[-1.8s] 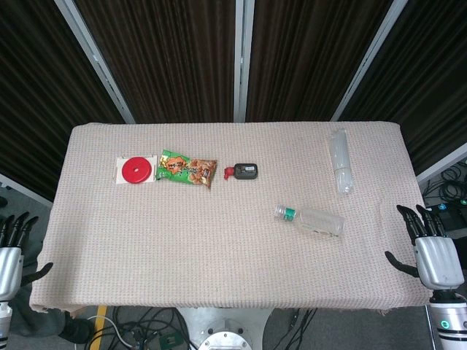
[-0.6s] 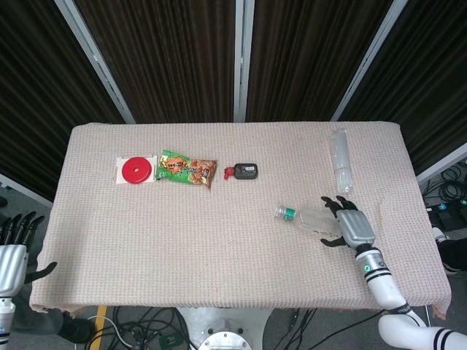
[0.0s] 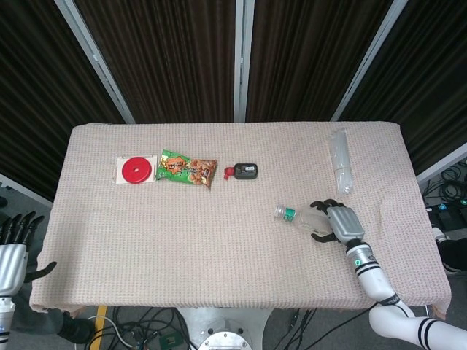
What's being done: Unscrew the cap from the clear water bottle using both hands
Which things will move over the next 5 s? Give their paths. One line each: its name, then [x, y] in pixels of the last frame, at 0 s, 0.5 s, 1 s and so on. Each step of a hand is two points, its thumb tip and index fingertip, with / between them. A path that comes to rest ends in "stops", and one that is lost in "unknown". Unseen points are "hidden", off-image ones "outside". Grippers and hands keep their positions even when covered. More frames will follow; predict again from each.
clear plastic bottle with green label: [311, 220] [283, 222] [253, 223] [229, 225] [221, 228] stops
white bottle cap: [278, 211] [249, 215] [218, 219] [192, 224] [183, 228] stops
left robot hand: [56, 262]/[44, 216] [87, 251]/[83, 204] [128, 243]/[130, 194] [168, 239]/[174, 189] [181, 237]/[186, 187] [183, 238]/[188, 187] [184, 239]/[189, 187] [186, 240]/[192, 188] stops
right robot hand: [312, 234]/[310, 206] [286, 235]/[282, 208] [257, 236]/[252, 210] [235, 238]/[227, 212] [227, 242]/[219, 215] stops

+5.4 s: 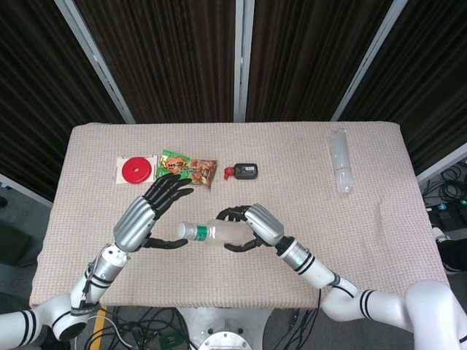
clear plastic bottle with green label: [219, 232] [219, 231] [220, 231] [222, 229] [222, 230] [222, 230] [222, 230] [224, 229] [239, 223] [257, 215] [263, 219]
white bottle cap: [182, 231] [182, 230] [182, 230] [184, 228] [183, 228] [183, 228] [183, 229] [183, 228] [171, 223] [157, 216] [165, 226]
left robot hand: [188, 241]/[194, 190] [187, 240]/[193, 189] [187, 240]/[193, 189] [183, 241]/[191, 194] [183, 239]/[192, 215] [183, 239]/[193, 219] [184, 238]/[191, 222] [184, 237]/[191, 221] [172, 231]/[177, 216] [156, 224]/[161, 211] [152, 227]/[158, 202]
right robot hand: [224, 246]/[216, 219] [225, 244]/[217, 218] [225, 244]/[217, 218] [227, 243]/[219, 216] [226, 243]/[218, 217] [226, 243]/[218, 217] [226, 243]/[218, 217] [229, 242]/[220, 216] [244, 236]/[237, 210] [263, 228]/[257, 203] [271, 231]/[261, 204]

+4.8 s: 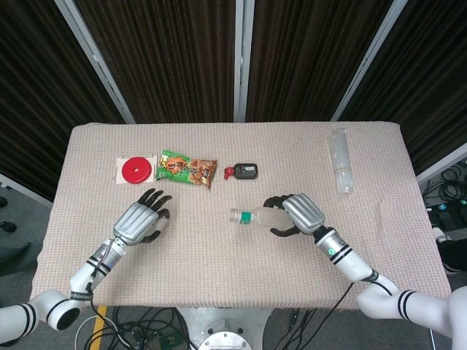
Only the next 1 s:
left robot hand: [160, 232]/[168, 217] [139, 220]/[144, 179] [77, 231]/[68, 188]
right robot hand: [271, 230]/[263, 206] [271, 233]/[257, 202] [336, 219]/[336, 179]

